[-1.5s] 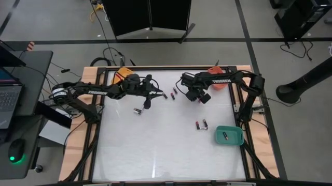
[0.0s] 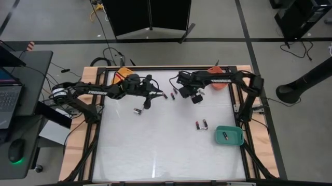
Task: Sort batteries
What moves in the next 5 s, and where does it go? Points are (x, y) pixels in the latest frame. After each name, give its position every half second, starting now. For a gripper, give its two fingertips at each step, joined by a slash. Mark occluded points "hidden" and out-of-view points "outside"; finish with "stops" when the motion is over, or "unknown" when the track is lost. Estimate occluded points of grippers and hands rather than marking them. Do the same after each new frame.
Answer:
black and copper battery: (226, 136) hidden hidden hidden hidden hidden hidden (234, 134) stops
robot's left gripper: (163, 92)/(163, 95) (163, 92)/(163, 95) (163, 92)/(163, 95) (163, 92)/(163, 95) (163, 92)/(163, 95) (163, 92)/(163, 95) (158, 95)/(158, 98) (151, 101)/(151, 104) (145, 102)/(146, 104) stops
robot's right gripper: (188, 92)/(188, 91) (197, 105)/(197, 103) (220, 128)/(222, 127) (226, 136)/(228, 136) (229, 138)/(231, 137) (229, 137)/(233, 135) (219, 122)/(219, 121) (184, 115)/(184, 115) (183, 103)/(183, 103) (183, 100)/(183, 100) (184, 99)/(184, 99)

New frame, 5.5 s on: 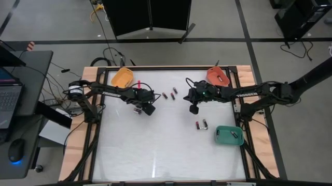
robot's left gripper: (142, 104)/(146, 106) (153, 101)/(153, 102) (173, 91)/(173, 92) (175, 91)/(175, 92) (177, 94)/(176, 96) (178, 94)/(178, 96) (179, 94)/(178, 96) stops
robot's right gripper: (184, 99)/(184, 99) (185, 100)/(185, 100) (187, 104)/(187, 104) (182, 104)/(182, 104) (177, 101)/(178, 96) stops

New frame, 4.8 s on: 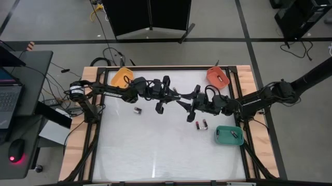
silver battery: (180, 97) (180, 97) (183, 94) (185, 92) hidden hidden hidden hidden (218, 80) stops
robot's left gripper: (180, 95)/(180, 97) (180, 95)/(180, 97) (181, 92)/(180, 98) (178, 88)/(178, 95) (172, 90)/(172, 95) (167, 91)/(167, 97) (167, 91)/(167, 97) (167, 91)/(167, 97) (167, 93)/(167, 98) (167, 97)/(167, 102) (167, 98)/(166, 103)
robot's right gripper: (177, 101)/(178, 95) (177, 100)/(178, 97) (178, 98)/(179, 96) (193, 86)/(194, 85) (212, 80)/(213, 79) (216, 83)/(218, 82) (216, 83)/(218, 82) (214, 82)/(214, 82) (192, 92)/(192, 92) (186, 101)/(186, 101) (187, 101)/(187, 101)

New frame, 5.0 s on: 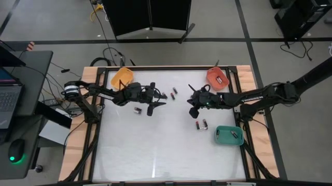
robot's right gripper: (187, 101)/(187, 101) (190, 103)/(190, 103) (194, 114)/(194, 114) (196, 117)/(197, 116) (186, 100)/(186, 100) (177, 89)/(177, 88) (174, 91)/(177, 88) (176, 90)/(178, 88) (176, 89)/(177, 88) (192, 108)/(193, 107) (218, 134)/(220, 133)

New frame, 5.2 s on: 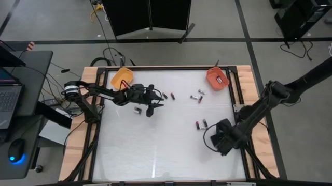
robot's left gripper: (164, 100)/(164, 105) (165, 99)/(165, 104) (165, 99)/(165, 104) (166, 99)/(166, 103) (167, 99)/(167, 104) (164, 101)/(164, 106) (163, 104)/(163, 107) (160, 107)/(160, 109) (148, 114)/(148, 116) (145, 117)/(145, 120) (160, 117)/(160, 117)
robot's right gripper: (225, 137)/(226, 136) (227, 137)/(229, 136) (227, 138)/(231, 137) (228, 134)/(228, 134) (216, 121)/(216, 121) (194, 114)/(194, 114) (190, 111)/(190, 111) (188, 110)/(188, 110) (187, 109)/(187, 109) (186, 107)/(186, 106) (190, 108)/(191, 106)

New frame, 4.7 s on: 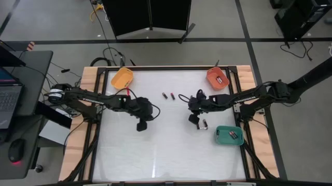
robot's left gripper: (153, 118)/(153, 120) (160, 115)/(160, 115) (159, 112)/(159, 112) (159, 113)/(159, 113) (159, 112)/(159, 113) (160, 109)/(160, 109) (162, 101)/(162, 102) (170, 95)/(170, 101) (179, 98)/(178, 104) (179, 102)/(178, 104) (175, 98)/(175, 100)
robot's right gripper: (189, 109)/(189, 108) (191, 108)/(192, 105) (198, 101)/(202, 99) (199, 101)/(203, 100) (202, 102)/(205, 101) (199, 106)/(201, 105) (179, 103)/(179, 102) (177, 103)/(178, 101) (177, 104)/(178, 102) (177, 104)/(178, 102) (179, 100)/(182, 94)

